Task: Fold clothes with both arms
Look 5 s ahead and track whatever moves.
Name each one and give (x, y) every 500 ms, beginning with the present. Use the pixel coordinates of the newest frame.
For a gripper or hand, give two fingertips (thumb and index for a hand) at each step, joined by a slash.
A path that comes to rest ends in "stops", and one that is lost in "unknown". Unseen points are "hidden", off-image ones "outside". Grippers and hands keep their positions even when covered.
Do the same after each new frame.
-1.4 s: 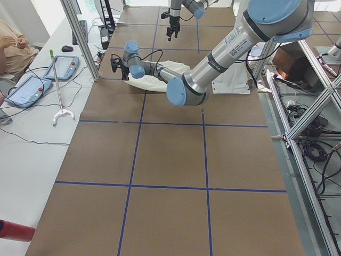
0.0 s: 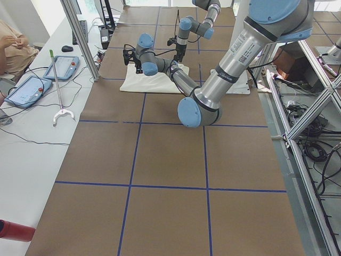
human hand on the left: (12, 37)/(15, 39) (13, 37)/(15, 36) (15, 37)/(15, 32) (16, 37)/(17, 31) (17, 36)/(21, 31) (18, 35)/(23, 32) (17, 34)/(22, 31) (16, 34)/(21, 30) (15, 34)/(20, 30) stops
robot's right gripper: (175, 68)/(180, 63) (179, 70)/(182, 67) (181, 70)/(183, 68) (182, 69)/(182, 69) (179, 65)/(179, 65) (180, 63)/(180, 63) stops

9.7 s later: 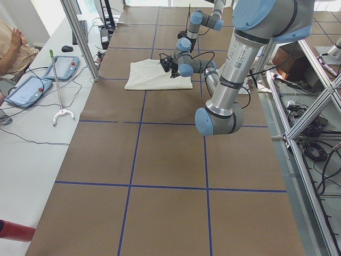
cream shirt: (160, 75) (160, 75) (160, 75) (160, 75) (160, 75) (161, 74) (160, 74) (159, 75) (158, 75) (154, 76) (152, 76)
human hand on the left: (12, 33)/(15, 28) (15, 35)/(22, 33) (13, 33)/(20, 31) (12, 32)/(16, 27) (11, 31)/(15, 26) (13, 33)/(20, 28) outside outside outside outside outside
human hand on the right: (15, 33)/(19, 29) (17, 36)/(23, 35) (17, 36)/(23, 35) (17, 35)/(23, 33) (17, 35)/(23, 32) (18, 34)/(23, 31) outside outside outside outside outside
robot's left gripper: (171, 78)/(168, 72) (186, 85)/(182, 80) (192, 89)/(188, 84) (192, 90)/(189, 86) (191, 89)/(191, 88) (191, 85)/(191, 85) (196, 76)/(196, 76) (182, 68)/(182, 68) (163, 70)/(163, 70) (152, 73)/(152, 73) (143, 76)/(143, 76)
robot's right gripper: (186, 60)/(186, 60) (186, 60)/(186, 60) (186, 60)/(186, 60) (186, 60)/(186, 60) (186, 60)/(186, 60) (186, 60)/(187, 60) (190, 56)/(190, 56) (185, 50)/(185, 50) (166, 52)/(166, 52) (156, 56)/(156, 56) (149, 58)/(149, 58)

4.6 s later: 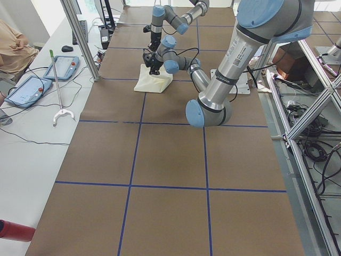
human hand on the left: outside outside outside outside outside (23, 44)/(28, 45) (28, 45)/(33, 46) (35, 46)/(41, 47) (37, 44)/(42, 46) (38, 43)/(43, 45) (38, 42)/(44, 43)
human hand on the right: outside outside outside outside outside (26, 43)/(29, 46) (30, 43)/(33, 47) (36, 44)/(39, 48) (39, 37)/(44, 40) stops
robot's left gripper: (151, 74)/(151, 74) (141, 76)/(141, 76) (137, 78)/(137, 78) (139, 82)/(139, 78) (147, 85)/(147, 85) (151, 86)/(151, 86) (157, 86)/(157, 86) (162, 83)/(162, 82) (170, 83)/(170, 83) (177, 84)/(177, 84) (175, 81)/(175, 81)
robot's right gripper: (155, 56)/(155, 56) (148, 58)/(148, 58) (146, 61)/(146, 61) stops

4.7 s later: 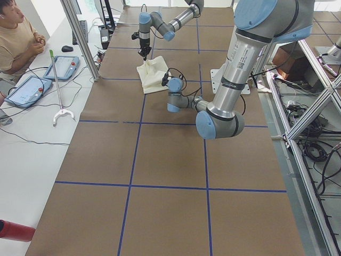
human hand on the left: (38, 43)/(44, 45) (38, 41)/(44, 42) (37, 39)/(44, 39) (37, 37)/(45, 36) (34, 32)/(41, 31) (33, 31)/(41, 30) (35, 35)/(44, 33) (33, 32)/(41, 31) (30, 30)/(38, 29) (27, 30)/(35, 28) (25, 30)/(32, 27)
human hand on the right: (38, 36)/(45, 39) (39, 35)/(45, 39) (39, 35)/(46, 38) (39, 34)/(46, 37) (38, 33)/(45, 36) (36, 31)/(44, 35) (34, 30)/(42, 33) (35, 28)/(42, 30) (34, 27)/(42, 29) (32, 27)/(40, 30) (30, 27)/(38, 30)
robot's left gripper: (179, 84)/(179, 84) (168, 80)/(168, 80) (161, 83)/(162, 78) (157, 84)/(158, 80) (156, 83)/(156, 83) (158, 82)/(158, 82) (159, 84)/(159, 84) (158, 88)/(158, 87) (156, 88)/(156, 87) (153, 83)/(153, 82) (152, 78)/(152, 78)
robot's right gripper: (145, 61)/(145, 61) (145, 61)/(145, 61) (145, 61)/(145, 61) (145, 61)/(145, 61) (145, 61)/(145, 61) (145, 61)/(145, 61) (144, 63)/(144, 63) (143, 64)/(143, 64) (142, 65)/(144, 63) (138, 61)/(141, 60) (149, 69)/(150, 69)

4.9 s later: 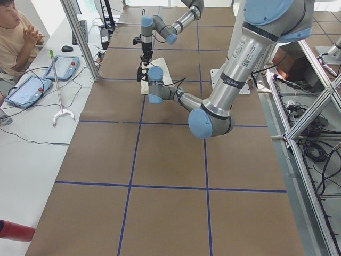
human hand on the left: (25, 30)/(32, 27) (25, 29)/(32, 27) (25, 29)/(32, 28) (24, 28)/(32, 27) (24, 27)/(31, 27) (23, 28)/(30, 29) (20, 28)/(26, 26) (20, 28)/(26, 25) (20, 29)/(26, 25) (22, 29)/(29, 26) (25, 29)/(33, 27)
robot's left gripper: (152, 79)/(152, 79) (150, 78)/(150, 78) (150, 78)/(150, 78) (147, 80)/(147, 80) (130, 95)/(130, 95) (113, 126)/(113, 126) (103, 152)/(108, 145) (122, 159)/(130, 142) (136, 163)/(143, 146) (140, 163)/(147, 145) (143, 170)/(148, 152)
robot's right gripper: (146, 67)/(148, 66) (151, 72)/(151, 72) (141, 69)/(141, 69) (132, 60)/(132, 60) (135, 40)/(135, 40) (146, 16)/(146, 16) (157, 3)/(158, 2) (160, 1)/outside (163, 3)/outside (165, 4)/outside (167, 5)/(168, 0)

